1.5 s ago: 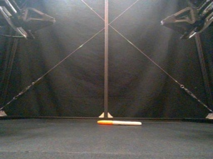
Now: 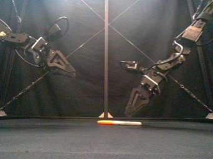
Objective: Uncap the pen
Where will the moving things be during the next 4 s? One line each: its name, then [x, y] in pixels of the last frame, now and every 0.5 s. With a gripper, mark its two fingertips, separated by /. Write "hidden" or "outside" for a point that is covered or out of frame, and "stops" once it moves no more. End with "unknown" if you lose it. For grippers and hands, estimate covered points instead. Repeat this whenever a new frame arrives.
orange pen cap: [105, 122] [105, 122] [101, 114] [84, 79] [80, 68] [76, 62] [76, 61] [73, 57] [63, 56]
white pen body with orange tip: [121, 123] [121, 123] [117, 115] [99, 83] [95, 73] [91, 67] [90, 65] [92, 60] [103, 63]
robot's left gripper: [69, 72]/[68, 67] [69, 72]/[68, 66] [72, 69]/[71, 63] [73, 61]/[71, 54] [73, 59]/[71, 50] [73, 60]/[71, 52] [71, 59]/[71, 56] [67, 57]/[66, 53] [56, 54]/[55, 50]
robot's right gripper: [124, 103]/[126, 106] [125, 115]/[127, 116] [121, 108]/[121, 109] [107, 77]/[107, 78] [102, 68]/[102, 68] [99, 62]/[99, 63] [99, 61]/[99, 62] [104, 58]/[104, 59] [112, 57]/[112, 58]

